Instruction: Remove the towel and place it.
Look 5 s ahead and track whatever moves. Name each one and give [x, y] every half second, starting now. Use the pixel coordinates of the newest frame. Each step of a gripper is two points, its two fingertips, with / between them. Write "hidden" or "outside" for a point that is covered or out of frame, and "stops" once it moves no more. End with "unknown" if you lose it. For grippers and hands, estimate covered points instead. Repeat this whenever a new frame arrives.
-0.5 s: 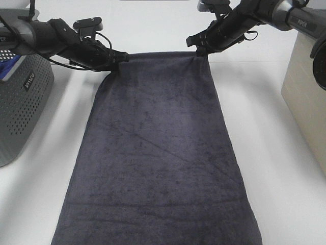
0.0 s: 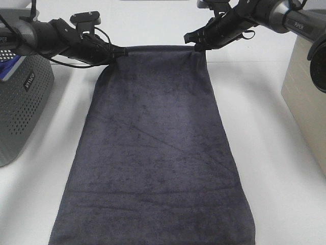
left gripper: [127, 50]/[126, 54] [131, 51]/[127, 56] [134, 51]/[127, 58] [137, 49]/[130, 57] [130, 44]/[124, 51] [129, 46]/[121, 52] [129, 50]/[124, 55] [129, 54]/[127, 59] stops
right gripper: [185, 38]/[197, 49] [187, 46]/[196, 57] [189, 53]/[196, 65] [190, 60]/[196, 72] [189, 46]/[194, 55] [186, 46]/[193, 55] [183, 50]/[188, 57] [179, 54]/[182, 59] [180, 53]/[182, 57] [182, 49]/[184, 54] [183, 48]/[185, 52]

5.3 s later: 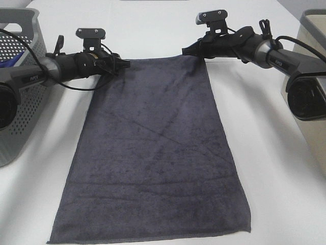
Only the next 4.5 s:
left gripper: [130, 62]/[129, 66] [130, 61]/[129, 65] [129, 56]/[127, 61] [125, 52]/[123, 61] [86, 22]/[110, 26] outside outside outside outside outside
right gripper: [182, 50]/[184, 54] [182, 50]/[184, 54] [184, 50]/[185, 54] [184, 56]/[191, 63] [210, 32]/[233, 29] outside outside outside outside outside

